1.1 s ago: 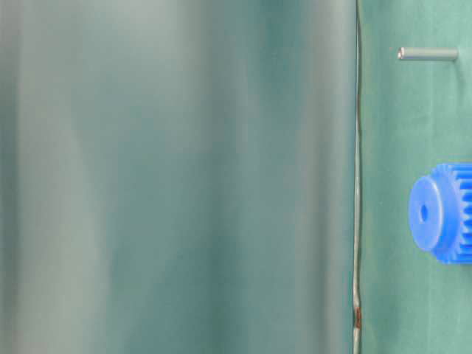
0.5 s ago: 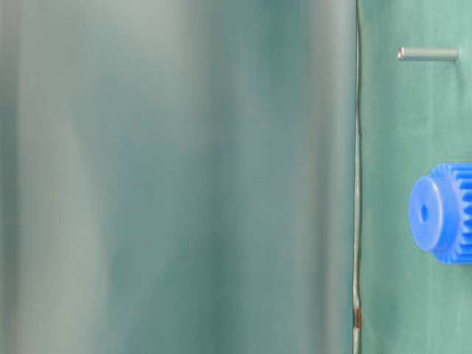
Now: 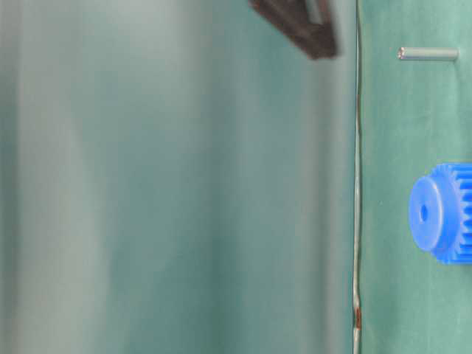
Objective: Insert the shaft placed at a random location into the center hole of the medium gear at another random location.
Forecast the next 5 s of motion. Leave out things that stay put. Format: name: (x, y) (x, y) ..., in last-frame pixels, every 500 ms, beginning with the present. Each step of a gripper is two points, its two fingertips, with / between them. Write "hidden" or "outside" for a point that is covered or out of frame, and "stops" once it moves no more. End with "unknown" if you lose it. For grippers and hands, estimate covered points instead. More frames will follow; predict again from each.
metal shaft: (428, 54) (428, 54) (429, 54) (398, 55) (362, 62) (358, 118) (368, 205) (390, 221) (395, 220) (384, 214) (398, 212)
black robot gripper: (332, 56)/(314, 58) (422, 63)/(395, 60) (409, 63)/(400, 63) (375, 65)/(368, 64) (340, 71)/(335, 70) (335, 128)/(331, 126) (342, 216)/(339, 213) (365, 234)/(361, 231) (369, 234)/(365, 231) (359, 228)/(354, 225) (375, 226)/(371, 223)

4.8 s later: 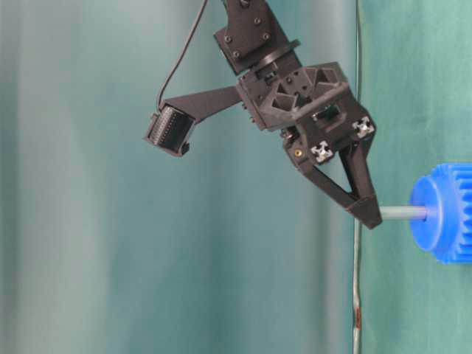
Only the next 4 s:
metal shaft: (397, 212) (404, 211) (426, 210) hidden hidden hidden (445, 212) stops
black robot gripper: (375, 226)/(370, 223) (382, 224)/(377, 222) (406, 222)/(401, 220) (421, 225)/(409, 220) (430, 231)/(408, 222) (436, 237)/(407, 223) (356, 229)/(346, 222) (314, 183)/(311, 180) (296, 114)/(291, 113)

